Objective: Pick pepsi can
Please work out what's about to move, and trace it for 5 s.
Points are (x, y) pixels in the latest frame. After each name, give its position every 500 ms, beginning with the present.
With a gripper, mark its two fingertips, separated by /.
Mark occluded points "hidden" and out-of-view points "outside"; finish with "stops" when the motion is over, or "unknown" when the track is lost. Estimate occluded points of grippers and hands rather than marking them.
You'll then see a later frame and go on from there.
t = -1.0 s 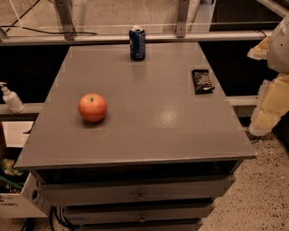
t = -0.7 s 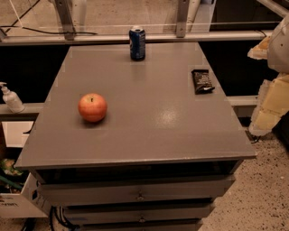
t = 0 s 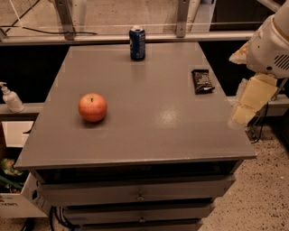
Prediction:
robot gripper: (235, 125)/(230, 60) (193, 94)/(196, 46) (174, 79)/(184, 40) (163, 72)/(178, 37) (162, 74)/(178, 39) (155, 72)/(174, 40) (145, 68)/(167, 38) (135, 62)/(157, 35) (125, 58)/(147, 33) (128, 50)/(143, 32) (130, 43)/(140, 31)

